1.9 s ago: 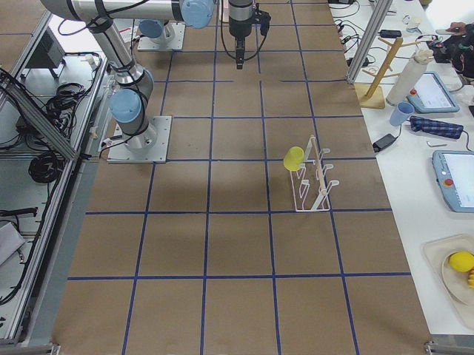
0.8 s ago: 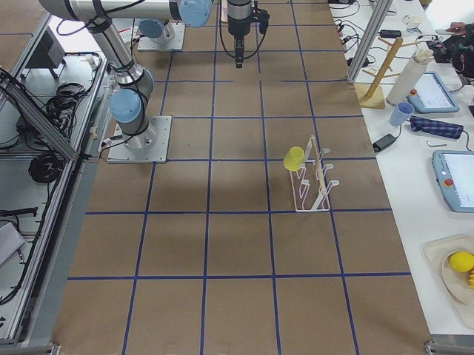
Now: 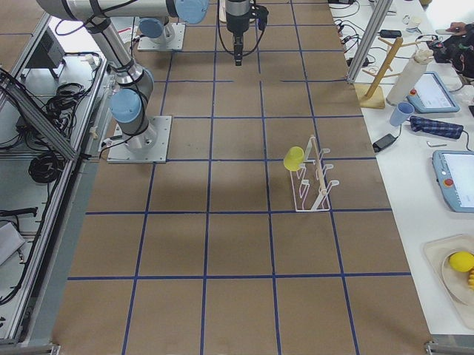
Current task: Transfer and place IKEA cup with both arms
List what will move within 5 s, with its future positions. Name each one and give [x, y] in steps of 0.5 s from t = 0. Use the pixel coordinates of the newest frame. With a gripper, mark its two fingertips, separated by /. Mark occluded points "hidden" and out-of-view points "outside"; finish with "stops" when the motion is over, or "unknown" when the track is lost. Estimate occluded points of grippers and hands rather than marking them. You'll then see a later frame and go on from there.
robot's right gripper: [239, 50]/[239, 65] [239, 51]/[239, 66] [240, 52]/[240, 68] [245, 66]/[244, 83] [261, 93]/[264, 110] [274, 122]/[281, 140] [282, 135]/[290, 153] [286, 141]/[294, 159] [288, 145]/[296, 162] [291, 146]/[299, 163] [292, 146]/[301, 163]

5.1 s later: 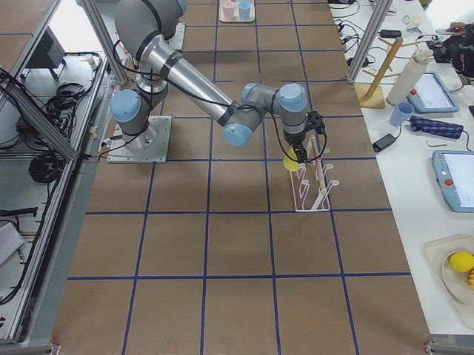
yellow plastic cup: [294, 158] [294, 158] [294, 158] [294, 158] [294, 158] [296, 154] [293, 143] [286, 125] [277, 93] [266, 49] hidden
robot's right gripper: [293, 145]/[301, 162] [293, 146]/[301, 162] [293, 147]/[301, 163] [294, 149]/[301, 162] [294, 149]/[301, 162] [297, 147]/[304, 159] [295, 140]/[302, 152] [287, 122]/[294, 134] [279, 81]/[286, 93] [269, 37]/[273, 51] outside/[264, 12]

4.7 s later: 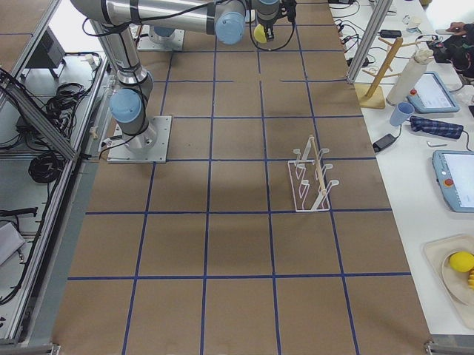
robot's left gripper: outside [254, 1]/outside [259, 0]/outside outside outside outside outside outside outside outside outside
robot's right gripper: [266, 20]/[268, 36] outside/[262, 3] outside outside/[265, 2] stops

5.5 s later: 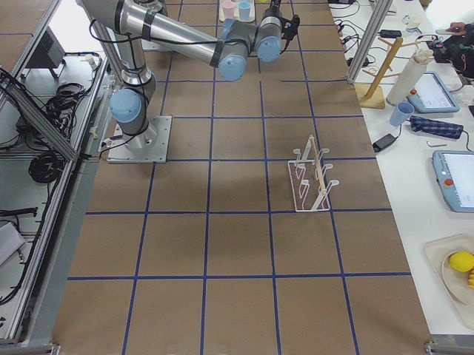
robot's left gripper: outside [261, 2]/[261, 1] outside outside outside outside [245, 0]/[245, 1] [244, 1]/[244, 2] outside/[244, 2] outside outside
robot's right gripper: outside/[270, 13] [283, 16]/[275, 38] [275, 37]/[267, 59] [262, 53]/[256, 71] [252, 49]/[247, 64] [244, 51]/[239, 65] stops

